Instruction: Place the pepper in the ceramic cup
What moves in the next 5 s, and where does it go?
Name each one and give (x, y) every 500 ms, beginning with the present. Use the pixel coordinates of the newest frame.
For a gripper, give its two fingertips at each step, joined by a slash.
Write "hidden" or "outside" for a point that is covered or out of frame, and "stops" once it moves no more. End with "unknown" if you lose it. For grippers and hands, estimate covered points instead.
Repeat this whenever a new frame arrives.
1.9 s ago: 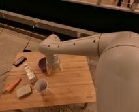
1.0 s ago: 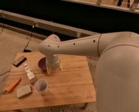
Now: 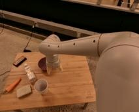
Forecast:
robot's right gripper: (49, 74)/(63, 72) (49, 74)/(63, 72) (49, 74)/(63, 72) (49, 73)/(62, 72) (39, 64)/(53, 59) (21, 74)/(33, 63) (8, 80)/(17, 65) (12, 78)/(22, 65) (16, 72)/(24, 59) (10, 70)/(10, 56) (0, 74)/outside

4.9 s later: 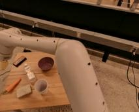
robot's right gripper: (1, 74)/outside (2, 78)/outside outside outside outside (2, 94)/outside (3, 96)/outside (5, 96)/(1, 86) (6, 95)/(2, 85) (6, 95)/(3, 87) (7, 95)/(4, 87)

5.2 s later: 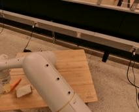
robot's right gripper: (7, 96)/(4, 86) (7, 97)/(4, 87) (7, 97)/(4, 87) (7, 97)/(4, 89) (7, 97)/(5, 89) (7, 96)/(5, 89) (6, 94)/(4, 87) (7, 94)/(5, 87) (6, 93)/(4, 86) (7, 92)/(5, 85) (8, 93)/(5, 84)

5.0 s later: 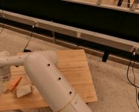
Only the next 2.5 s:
robot's right gripper: (8, 93)/(5, 84) (8, 96)/(4, 85) (9, 97)/(5, 85) (10, 98)/(6, 86) (9, 95)/(7, 90) (10, 95)/(8, 90)

